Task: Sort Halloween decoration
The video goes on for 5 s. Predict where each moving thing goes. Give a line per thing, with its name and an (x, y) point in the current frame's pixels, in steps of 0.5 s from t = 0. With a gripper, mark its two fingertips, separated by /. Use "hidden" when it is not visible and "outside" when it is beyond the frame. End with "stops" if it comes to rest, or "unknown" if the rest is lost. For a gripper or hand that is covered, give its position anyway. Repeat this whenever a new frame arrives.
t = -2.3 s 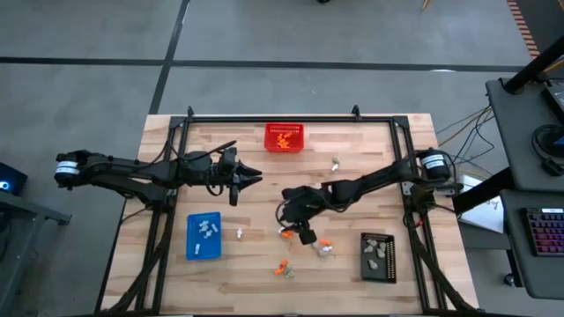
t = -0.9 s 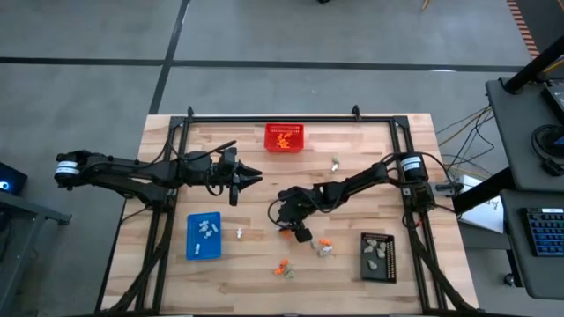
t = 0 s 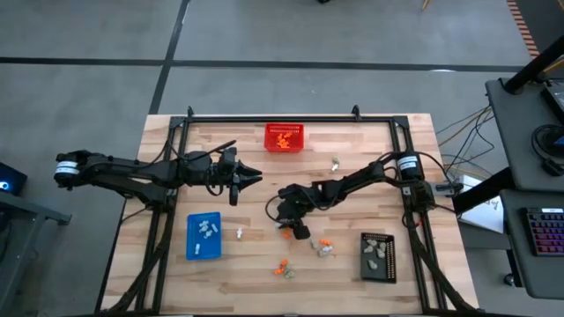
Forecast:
white ghost figurine: (281, 230) (281, 229) hidden (292, 191) (291, 191) (290, 191) (290, 191) (290, 191) (290, 191) (290, 191) (283, 192)
robot's left gripper: (262, 173)/(263, 177) (262, 173)/(263, 177) (262, 174)/(263, 178) (268, 180)/(268, 184) (277, 193)/(276, 200) (280, 184)/(281, 193) (281, 183)/(281, 191) (285, 186)/(285, 194) (285, 187)/(285, 192) stops
robot's right gripper: (281, 228)/(278, 222) (279, 225)/(277, 221) (277, 222)/(276, 222) (281, 200)/(280, 199) (286, 192)/(286, 191) (286, 191)/(286, 190) stops

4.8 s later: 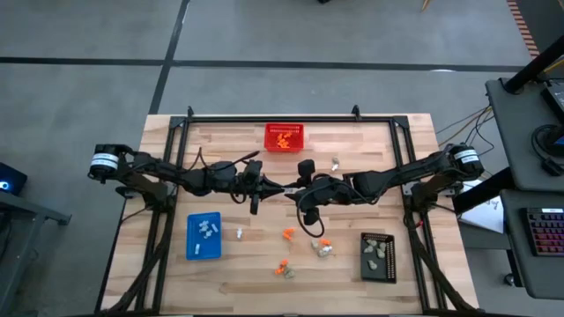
white ghost figurine: (289, 190) (271, 195) (249, 216) (235, 229) hidden hidden (206, 234) stops
robot's left gripper: (284, 189)/(284, 189) (268, 195)/(268, 195) (242, 215)/(242, 215) (222, 225)/(222, 225) (198, 221)/(198, 221) (199, 224)/(200, 224) (199, 222)/(202, 226) (232, 216)/(233, 222) (254, 213)/(253, 219) (254, 213)/(254, 217) (251, 196)/(252, 200)
robot's right gripper: (285, 193)/(285, 187) (287, 191)/(287, 185) (287, 191)/(287, 185) (287, 191)/(287, 185) (288, 192)/(288, 185) (288, 192)/(288, 185) (288, 191)/(288, 185) (293, 168)/(294, 162) (321, 149)/(325, 146) (334, 150)/(338, 147) (335, 154)/(338, 151)

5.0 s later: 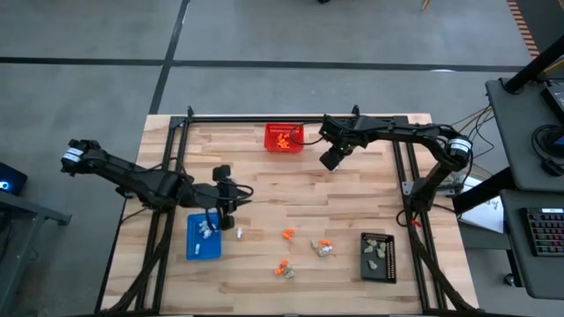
robot's right gripper: (335, 154)/(338, 151) (333, 155)/(339, 150) (332, 158)/(338, 153) (332, 160)/(338, 156) (331, 164)/(336, 160) (328, 157)/(330, 156) (323, 158)/(325, 155) (339, 204)/(340, 200) (369, 248)/(369, 244) (376, 254)/(378, 250) (372, 256)/(377, 247)

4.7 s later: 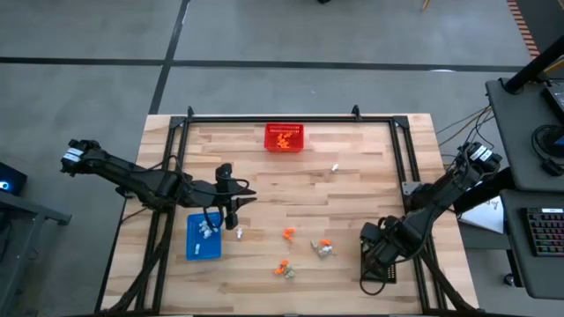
white ghost figurine: (335, 167) (335, 167) (335, 167) hidden hidden hidden hidden hidden hidden hidden (289, 214)
robot's left gripper: (256, 193)/(257, 197) (256, 193)/(257, 197) (257, 193)/(258, 197) (257, 193)/(258, 197) (257, 193)/(258, 197) (257, 193)/(257, 197) (257, 193)/(257, 197) (257, 193)/(258, 197) (266, 197)/(267, 201) (279, 203)/(280, 212) (289, 205)/(290, 218)
robot's right gripper: (375, 256)/(379, 248) (368, 249)/(373, 240) (347, 211)/(353, 204) (338, 180)/(341, 172) (335, 170)/(334, 163) (337, 173)/(336, 165) (336, 170)/(335, 163) (334, 170)/(334, 169) (319, 183)/(319, 183) (293, 198)/(293, 198) (291, 214)/(290, 214)

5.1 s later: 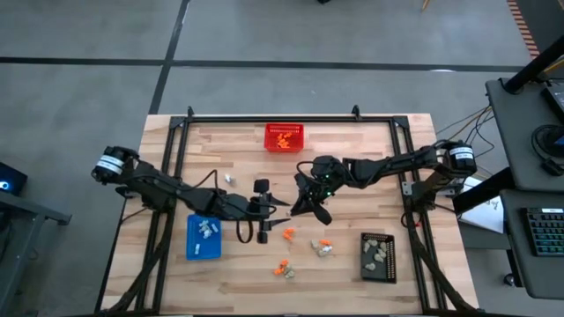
white ghost figurine: (289, 214) (289, 214) (286, 213) (275, 210) hidden hidden hidden hidden hidden hidden (211, 238)
robot's left gripper: (290, 206)/(290, 218) (292, 211)/(292, 214) (291, 212)/(291, 212) (253, 207)/(253, 207) (212, 227)/(212, 227) (212, 235)/(212, 235) (209, 235)/(209, 235) (209, 230)/(211, 234) (210, 230)/(211, 234) (224, 222)/(225, 226) (237, 203)/(238, 208)
robot's right gripper: (290, 214)/(290, 214) (290, 213)/(290, 213) (290, 215)/(289, 211) (285, 198)/(285, 192) (285, 197)/(285, 191) (285, 197)/(285, 191) (285, 198)/(285, 192) (285, 198)/(285, 192) (285, 198)/(285, 192) (285, 201)/(285, 196) (301, 216)/(301, 210)

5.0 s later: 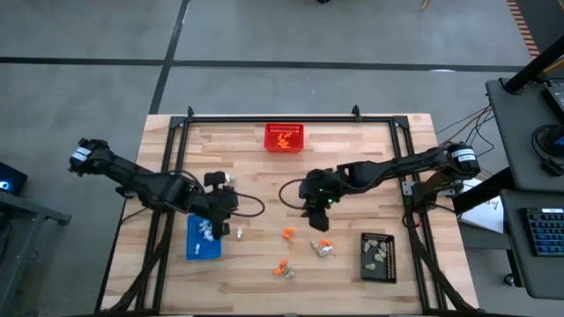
robot's left gripper: (237, 203)/(238, 208) (244, 193)/(244, 199) (247, 182)/(247, 186) (253, 180)/(253, 185) (256, 179)/(257, 183) (266, 196)/(267, 200) (268, 211)/(268, 216) stops
robot's right gripper: (301, 216)/(301, 210) (324, 219)/(324, 213) (312, 210)/(311, 203) (294, 218)/(293, 212) (291, 251)/(289, 244) (289, 275)/(286, 268) (290, 282)/(288, 275) (293, 276)/(291, 267) (293, 281)/(291, 270) stops

